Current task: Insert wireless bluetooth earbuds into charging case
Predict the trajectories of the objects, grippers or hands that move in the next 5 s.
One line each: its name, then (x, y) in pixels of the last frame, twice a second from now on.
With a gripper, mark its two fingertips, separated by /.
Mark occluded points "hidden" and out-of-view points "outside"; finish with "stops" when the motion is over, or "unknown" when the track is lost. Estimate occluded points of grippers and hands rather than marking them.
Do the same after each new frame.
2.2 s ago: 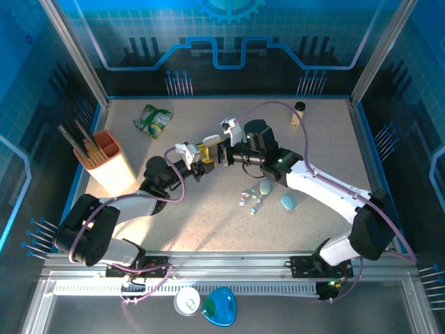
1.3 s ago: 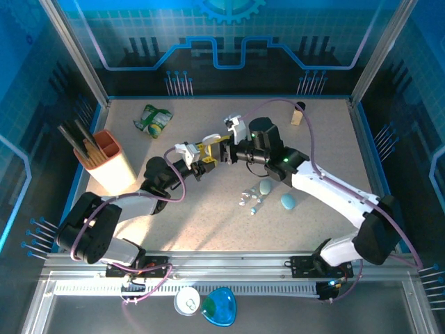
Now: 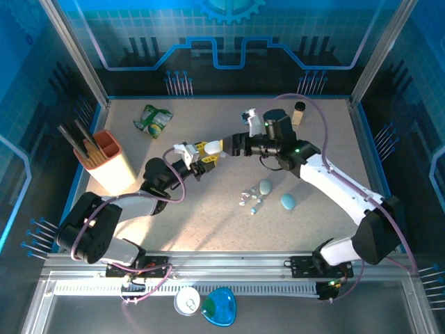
white charging case: (213, 148) (214, 148) (216, 148) (235, 156) (254, 165) (259, 168) stops
robot's left gripper: (213, 145)/(218, 153) (216, 145)/(220, 153) (215, 140)/(223, 154) (214, 147)/(226, 169) (210, 145)/(226, 163) (209, 140)/(227, 154) (217, 144)/(235, 157) (216, 145)/(234, 157) (216, 145)/(234, 158) (215, 149)/(233, 161) (215, 148)/(233, 161)
robot's right gripper: (222, 142)/(233, 140) (216, 142)/(221, 145) (217, 143)/(219, 145) (251, 157)/(254, 159) (256, 161)/(263, 165) (269, 152)/(282, 158) (267, 178)/(283, 179) (262, 191)/(276, 191) (266, 184)/(282, 184) (265, 189)/(279, 188) (265, 188)/(275, 187)

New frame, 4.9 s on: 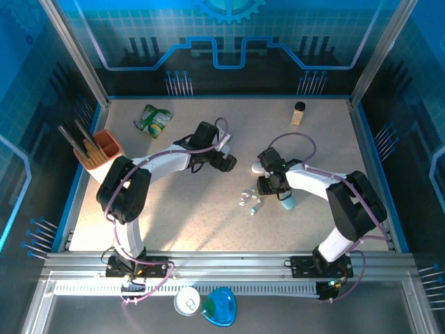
mint green charging case: hidden (257, 170) (252, 173) (244, 179) (235, 186) (236, 187) (236, 186) (238, 186) (238, 184) (237, 181) (236, 181)
robot's left gripper: (215, 148)/(233, 161) (215, 149)/(232, 161) (217, 160)/(231, 179) (228, 174)/(231, 195) (235, 181)/(234, 197) (235, 186)/(235, 195) (235, 186)/(235, 195) (236, 187)/(235, 196) (236, 185)/(236, 195) (236, 180)/(236, 190) (236, 176)/(237, 192)
robot's right gripper: (265, 189)/(275, 188) (259, 178)/(267, 175) (252, 177)/(257, 170) (247, 190)/(249, 181) (239, 193)/(239, 184) (240, 195)/(240, 187) (240, 195)/(241, 179) (247, 186)/(251, 170) (246, 180)/(248, 169) (243, 175)/(243, 174) (240, 175)/(241, 174)

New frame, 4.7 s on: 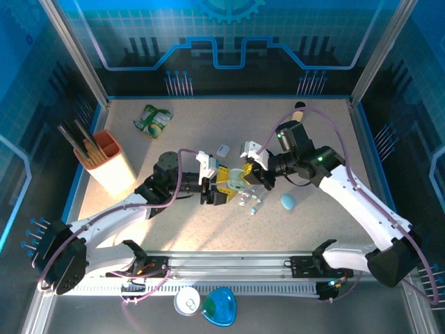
mint green charging case: (236, 181) (236, 181) (236, 180) (235, 179) (235, 178) (235, 177) (234, 175) (233, 161) (230, 155) (228, 155) (226, 155)
robot's left gripper: (236, 177)/(236, 192) (235, 174)/(237, 194) (235, 176)/(236, 193) (235, 179)/(236, 191) (236, 179)/(236, 191) (235, 179)/(236, 188) (235, 179)/(236, 187) (233, 163)/(236, 172) (231, 156)/(235, 165) (228, 157)/(232, 165) (226, 155)/(230, 163)
robot's right gripper: (241, 175)/(242, 174) (240, 175)/(240, 174) (241, 174)/(241, 173) (240, 173)/(241, 172) (240, 172)/(241, 171) (239, 171)/(239, 170) (241, 169)/(248, 153) (271, 151)/(283, 146) (265, 173)/(277, 175) (254, 185)/(263, 184) (252, 189)/(261, 184)

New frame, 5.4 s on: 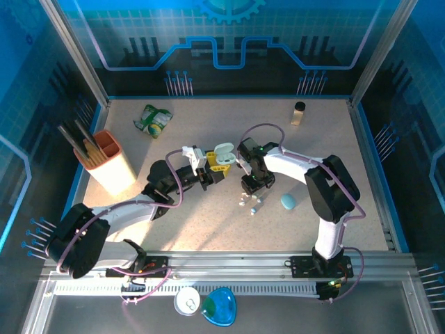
mint green charging case: (225, 154) (224, 154) (206, 144) (193, 139) (190, 138) (191, 139) (198, 143) (215, 152) (225, 155) (235, 159) (243, 161)
robot's left gripper: (226, 156)/(230, 164) (226, 155)/(229, 164) (202, 142)/(207, 148) (191, 139)/(197, 145) (191, 139)/(197, 145) (191, 139)/(198, 146) (197, 144)/(203, 150) (217, 153)/(221, 161) (227, 158)/(231, 166) (236, 160)/(239, 168) (245, 162)/(248, 170)
robot's right gripper: (251, 190)/(261, 184) (254, 188)/(263, 183) (257, 183)/(266, 177) (253, 187)/(259, 181) (257, 187)/(261, 183) (257, 185)/(260, 182) (262, 178)/(266, 176) (265, 174)/(268, 175) (263, 174)/(265, 175) (261, 166)/(262, 167) (248, 160)/(250, 161)

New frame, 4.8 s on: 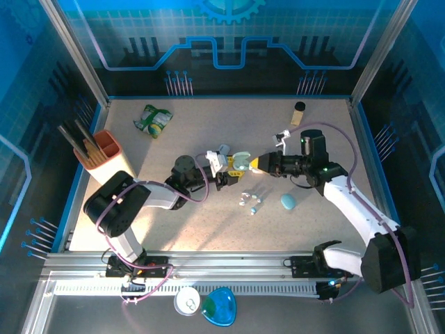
mint green charging case: (241, 161) (245, 160) (245, 160) (244, 159) (231, 153) (213, 145) (202, 141) (197, 140) (197, 140) (207, 147) (222, 157)
mint green earbud: (248, 164) (241, 161) (242, 161) (241, 161) (229, 157) (211, 149) (200, 146) (195, 145) (195, 145) (205, 151) (219, 161)
mint green earbud: (254, 196) (254, 196) (254, 196) (254, 196) (254, 196) hidden hidden hidden hidden hidden (243, 171)
robot's left gripper: (242, 162)/(245, 170) (247, 160)/(250, 168) (248, 162)/(251, 170) (247, 159)/(250, 168) (229, 154)/(234, 161) (209, 144)/(214, 151) (202, 142)/(208, 148) (197, 140)/(203, 146) (197, 141)/(203, 147) (203, 147)/(208, 153) (225, 158)/(227, 166)
robot's right gripper: (253, 163)/(254, 164) (246, 159)/(247, 160) (244, 160)/(247, 162) (246, 161)/(253, 163) (261, 174)/(270, 175) (255, 195)/(263, 190) (253, 194)/(259, 189) (254, 196)/(258, 191) (255, 195)/(257, 192) (262, 178)/(266, 176) (246, 171)/(249, 170)

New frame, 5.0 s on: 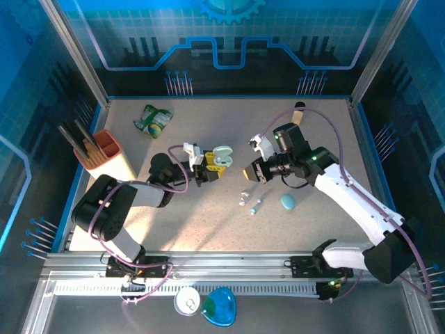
mint green charging case: (222, 157) (232, 164) (233, 166) (233, 165) (233, 164) (232, 164) (234, 162) (239, 160) (253, 161) (267, 163) (277, 180)
mint green earbud: (219, 161) (227, 167) (228, 169) (228, 168) hidden hidden hidden hidden hidden hidden hidden
mint green earbud: (243, 171) (236, 169) (235, 168) (235, 169) hidden hidden hidden hidden hidden hidden hidden
robot's left gripper: (225, 158)/(226, 166) (234, 166)/(235, 174) (236, 168)/(236, 176) (236, 166)/(236, 174) (235, 165)/(236, 174) (236, 166)/(236, 174) (235, 160)/(237, 168) (240, 155)/(242, 164) (240, 152)/(242, 163) (234, 154)/(241, 179) (232, 162)/(239, 186)
robot's right gripper: (246, 171)/(249, 170) (240, 168)/(243, 167) (239, 166)/(241, 165) (239, 167)/(241, 166) (240, 162)/(250, 159) (233, 157)/(242, 154) (242, 156)/(250, 157) (242, 155)/(245, 161) (242, 153)/(243, 156) (271, 161)/(273, 164) (281, 178)/(285, 181)

